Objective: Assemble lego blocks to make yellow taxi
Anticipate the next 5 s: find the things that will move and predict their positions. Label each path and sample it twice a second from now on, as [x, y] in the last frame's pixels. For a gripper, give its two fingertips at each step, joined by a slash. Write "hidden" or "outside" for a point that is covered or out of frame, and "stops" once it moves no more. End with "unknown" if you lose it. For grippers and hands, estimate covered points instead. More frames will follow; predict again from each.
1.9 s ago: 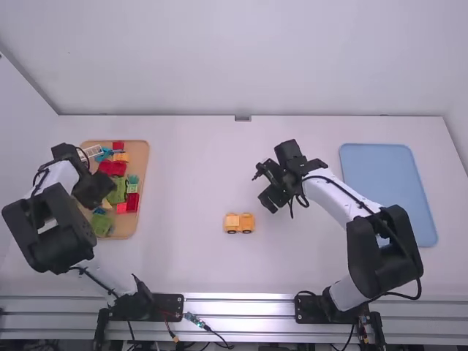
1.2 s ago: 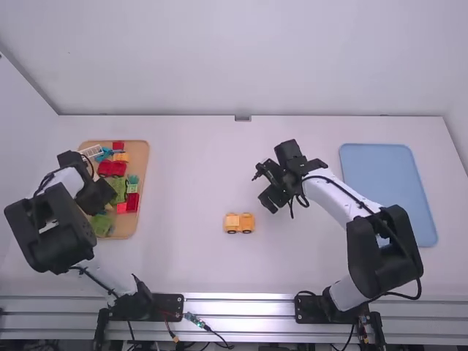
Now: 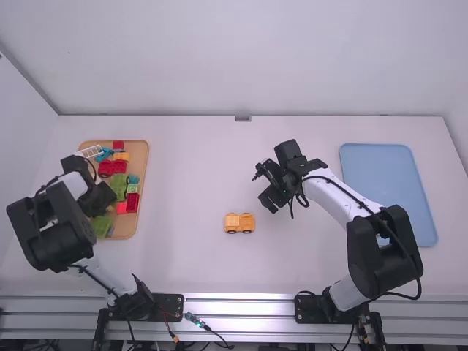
robot's left gripper: [101, 210]/[112, 202] [102, 209]/[113, 201] [105, 213]/[116, 204] [104, 212]/[116, 203] [105, 210]/[114, 203] [107, 210]/[113, 205] [108, 208]/[112, 205] [114, 174]/[119, 172] [195, 190]/[198, 195] [207, 197]/[209, 202] [225, 186]/[227, 191]
robot's right gripper: [263, 203]/[282, 184] [264, 203]/[282, 183] [264, 203]/[282, 183] [264, 203]/[282, 183] [264, 203]/[282, 183] [264, 203]/[282, 183] [263, 202]/[282, 182] [254, 192]/[275, 175] [242, 189]/[255, 175] [227, 196]/[239, 182] [227, 192]/[239, 180]

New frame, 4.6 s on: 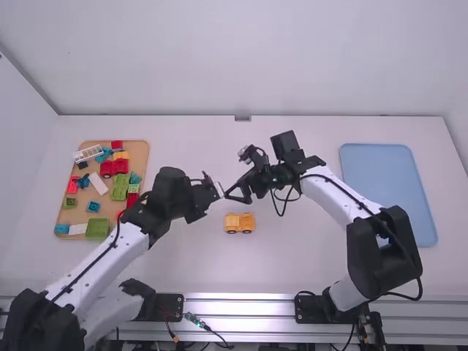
robot's left gripper: [209, 193]/[212, 198] [226, 185]/[228, 190] [231, 179]/[233, 184] [236, 179]/[238, 185] [235, 178]/[237, 183] [235, 177]/[237, 182] [236, 176]/[237, 181] [236, 175]/[238, 181] [233, 164]/[241, 185] [226, 168]/[238, 200] [226, 164]/[234, 196]
robot's right gripper: [226, 195]/[238, 182] [229, 190]/[240, 179] [231, 187]/[240, 178] [231, 184]/[240, 176] [231, 184]/[239, 177] [232, 184]/[241, 177] [235, 183]/[242, 177] [236, 182]/[240, 179] [237, 182]/[241, 179] [243, 183]/[247, 179] [254, 193]/[256, 186]

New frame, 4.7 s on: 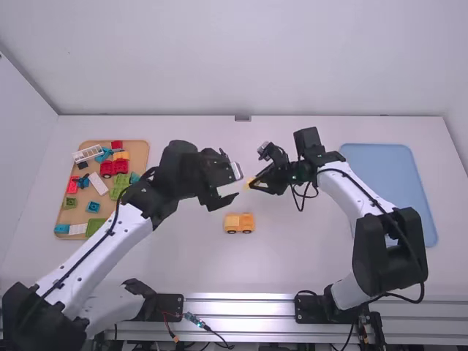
small yellow block: [251, 183] [250, 191] [246, 197] [246, 197] [246, 197] [247, 197] [247, 197] [248, 197] [258, 200] [268, 214] [279, 225]
robot's left gripper: [225, 159]/[237, 192] [233, 172]/[236, 203] [240, 181]/[241, 210] [242, 186]/[242, 211] [246, 191]/[246, 211] [245, 194]/[245, 206] [246, 197]/[246, 202] [246, 195]/[246, 202] [256, 197]/[257, 204] [264, 212]/[265, 218] [277, 221]/[277, 227]
robot's right gripper: [250, 185]/[254, 180] [253, 196]/[254, 188] [246, 201]/[247, 192] [246, 201]/[246, 192] [246, 201]/[246, 192] [247, 202]/[247, 193] [247, 203]/[247, 194] [247, 211]/[247, 186] [276, 192]/[291, 167] [315, 180]/[345, 177] [316, 182]/[347, 181]

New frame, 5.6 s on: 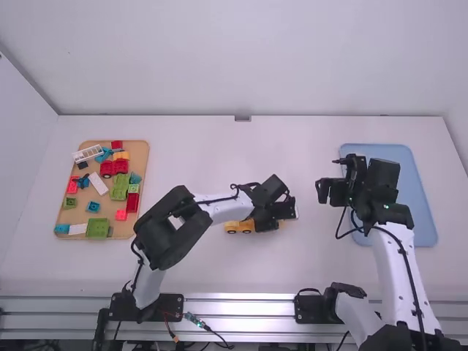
robot's left gripper: [272, 216]/[274, 226] [272, 202]/[275, 230] [245, 162]/[254, 193] [216, 175]/[228, 204] [216, 176]/[229, 204] [215, 175]/[228, 204] [215, 176]/[228, 204] [215, 176]/[228, 204] [215, 177]/[228, 205] [215, 175]/[228, 203] [215, 173]/[229, 200]
robot's right gripper: [316, 183]/[347, 181] [316, 183]/[347, 180] [302, 189]/[329, 174] [274, 222]/[283, 193] [272, 229]/[274, 203] [272, 233]/[274, 208] [273, 234]/[275, 210] [274, 228]/[276, 212] [273, 223]/[274, 216] [268, 212]/[271, 208] [268, 212]/[274, 210]

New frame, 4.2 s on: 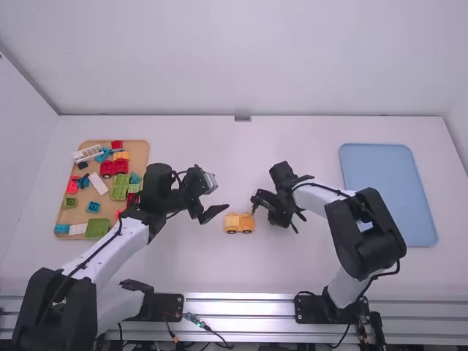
robot's left gripper: [215, 176]/[228, 204] [215, 173]/[229, 201] [215, 173]/[229, 201] [215, 173]/[229, 200] [215, 173]/[229, 200] [215, 173]/[229, 200] [215, 173]/[229, 200] [215, 171]/[229, 199] [218, 179]/[229, 208] [230, 190]/[233, 222] [233, 202]/[233, 231]
robot's right gripper: [273, 219]/[273, 216] [268, 213]/[273, 210] [268, 209]/[274, 211] [286, 221]/[289, 227] [282, 214]/[284, 220] [278, 204]/[284, 231] [279, 196]/[297, 219] [282, 187]/[311, 180] [280, 210]/[285, 186] [284, 225]/[280, 196] [278, 233]/[274, 204]

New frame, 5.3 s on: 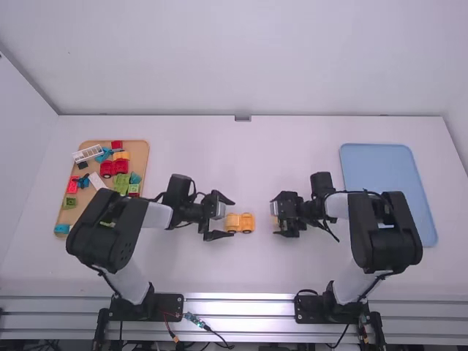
robot's right gripper: [274, 231]/[271, 203] [281, 233]/[281, 205] [281, 232]/[280, 205] [280, 228]/[278, 202] [280, 227]/[279, 211] [278, 225]/[277, 213] [279, 224]/[278, 213] [282, 226]/[281, 215] [281, 225]/[281, 213] [281, 225]/[280, 213] [279, 222]/[279, 214]

